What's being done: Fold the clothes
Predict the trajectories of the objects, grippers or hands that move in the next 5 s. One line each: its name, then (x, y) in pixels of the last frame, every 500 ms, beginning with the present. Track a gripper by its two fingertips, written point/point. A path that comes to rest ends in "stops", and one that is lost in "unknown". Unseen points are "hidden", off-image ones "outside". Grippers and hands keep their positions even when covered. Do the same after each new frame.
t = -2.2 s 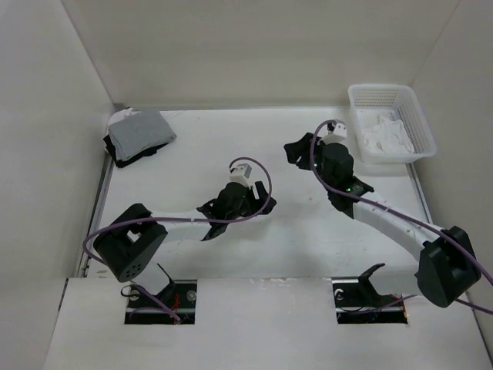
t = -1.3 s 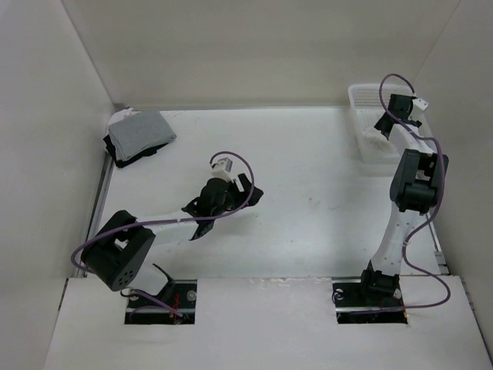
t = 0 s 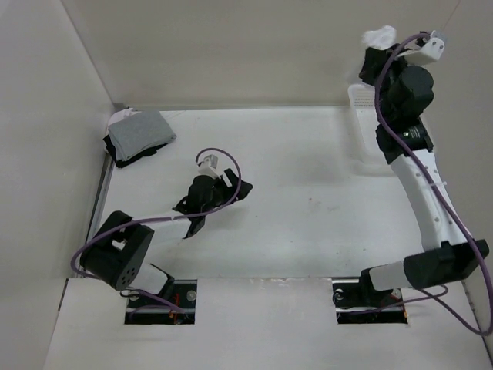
white camisole: (375, 51) (283, 135) (251, 190) (251, 190) (251, 190) (249, 191) (239, 192) (239, 159) (240, 126) (246, 125) (272, 190)
robot's left gripper: (237, 189)/(251, 185) (192, 184)/(205, 175) (223, 203)/(231, 200) (237, 213)/(250, 210) (240, 219)/(250, 215) (236, 197)/(238, 197) (207, 185)/(208, 184) (205, 189)/(206, 188) (205, 189)/(206, 188) (191, 87)/(192, 86) (192, 175)/(194, 174)
robot's right gripper: (371, 48)/(371, 48) (280, 148)/(296, 150) (291, 193)/(299, 194) (288, 193)/(300, 194) (299, 189)/(313, 194) (302, 185)/(315, 191) (282, 200)/(294, 204) (264, 223)/(269, 225) (264, 221)/(264, 221) (284, 95)/(284, 95) (280, 204)/(280, 204)

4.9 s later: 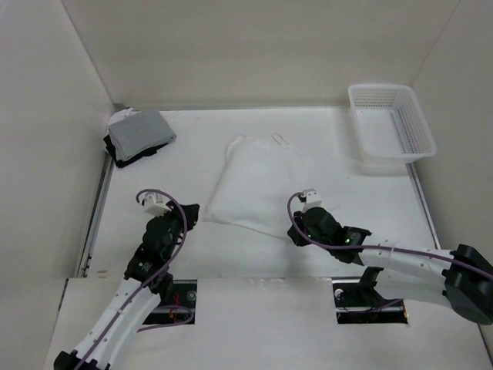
white camisole: (260, 187) (307, 200) (308, 200) (304, 200) (291, 201) (270, 205) (257, 209) (257, 197) stops
robot's left gripper: (193, 206)/(196, 204) (201, 220)/(212, 215) (242, 195)/(252, 195) (247, 203)/(255, 204) (244, 205)/(246, 206) (201, 210)/(203, 209) (194, 218)/(196, 216) (199, 219)/(200, 218) (205, 219)/(207, 218) stops
robot's right gripper: (287, 231)/(288, 231) (291, 222)/(295, 222) (299, 216)/(299, 216) (299, 213)/(300, 213) (298, 210)/(305, 211) (290, 200)/(293, 201) (303, 197)/(310, 199) (296, 175)/(296, 175) (293, 136)/(296, 137) (295, 229)/(304, 231) (293, 251)/(299, 253)

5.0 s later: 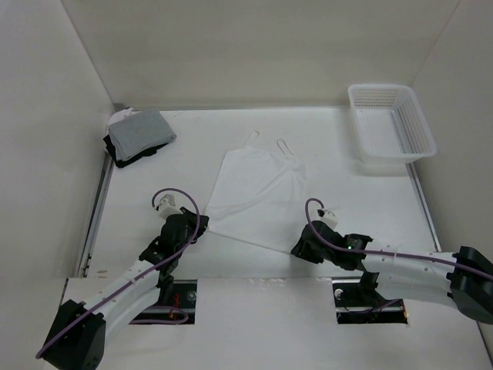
white camisole: (257, 197) (257, 198) (257, 199) (258, 193) (264, 176) (267, 171) (268, 173) (268, 173) (267, 173) (238, 179) (203, 196)
robot's left gripper: (205, 217)/(207, 216) (205, 217)/(207, 216) (202, 219)/(204, 218) (204, 182)/(206, 181) (223, 129)/(225, 127) (210, 161)/(216, 157) (217, 175)/(222, 171) (217, 174)/(219, 173) (216, 175)/(218, 174) (202, 158)/(204, 157) (187, 189)/(188, 188)
robot's right gripper: (292, 252)/(297, 254) (287, 249)/(290, 250) (294, 259)/(294, 259) (309, 210)/(309, 210) (318, 157)/(318, 157) (314, 165)/(315, 166) (302, 194)/(309, 197) (302, 200)/(309, 205) (302, 199)/(302, 199) (305, 186)/(305, 186) (261, 209)/(268, 208)

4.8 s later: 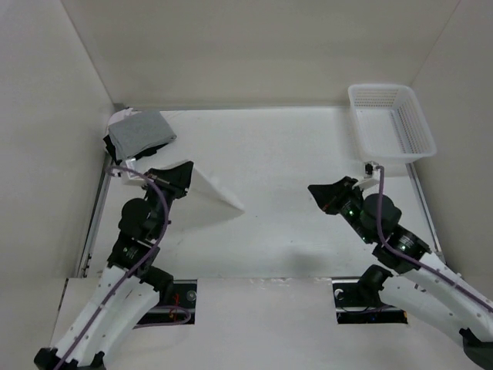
white camisole: (206, 187) (197, 211) (193, 225) (194, 225) (212, 217) (235, 215) (236, 220) (237, 220) (238, 220) (242, 218) (238, 212)
robot's left gripper: (190, 162)/(191, 161) (185, 195)/(186, 194) (179, 204)/(180, 203) (179, 210)/(180, 209) (182, 206)/(184, 205) (190, 203)/(192, 202) (191, 210)/(192, 209) (191, 210)/(192, 209) (191, 210)/(193, 210) (188, 200)/(190, 199) (167, 186)/(168, 185)
robot's right gripper: (309, 185)/(309, 185) (243, 215)/(253, 214) (208, 206)/(217, 206) (203, 210)/(204, 210) (239, 207)/(239, 207) (267, 218)/(268, 218) (274, 236)/(284, 240) (280, 229)/(285, 232) (279, 230)/(280, 231) (290, 214)/(290, 214) (310, 215)/(310, 215)

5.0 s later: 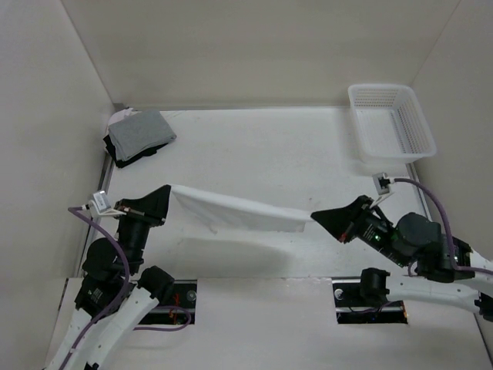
white camisole: (237, 211) (241, 231) (242, 205) (243, 179) (243, 212) (247, 233) (240, 206) (238, 198) (239, 204) (239, 211) (238, 220)
robot's left gripper: (167, 185)/(168, 184) (182, 198)/(183, 197) (193, 165)/(194, 164) (199, 149)/(200, 148) (191, 175)/(192, 174) (197, 189)/(198, 188) (198, 167)/(200, 166) (194, 173)/(195, 172) (190, 185)/(191, 183) (188, 205)/(189, 204) (182, 213)/(185, 209)
robot's right gripper: (311, 211)/(311, 211) (296, 222)/(296, 222) (292, 174)/(292, 174) (292, 163)/(292, 163) (304, 208)/(304, 208) (294, 201)/(294, 201) (283, 175)/(283, 175) (288, 179)/(288, 179) (287, 201)/(287, 201) (285, 227)/(285, 227) (278, 247)/(281, 248)

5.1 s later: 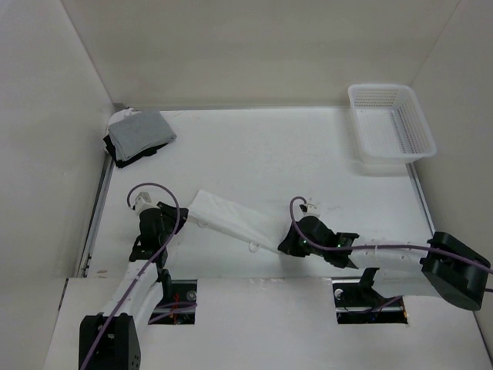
robot's left gripper: (183, 212)/(185, 209) (193, 202)/(195, 201) (208, 196)/(210, 194) (201, 192)/(205, 188) (200, 192)/(206, 189) (199, 191)/(204, 187) (201, 189)/(206, 186) (198, 188)/(204, 184) (195, 185)/(201, 181) (227, 195)/(233, 193) (223, 211)/(229, 208)
robot's right gripper: (279, 247)/(280, 247) (279, 229)/(279, 229) (275, 224)/(275, 224) (279, 219)/(287, 221) (282, 236)/(292, 238) (278, 237)/(279, 237) (291, 226)/(291, 227) (256, 197)/(256, 197) (217, 208)/(226, 208) (242, 209)/(242, 209) (254, 212)/(254, 212)

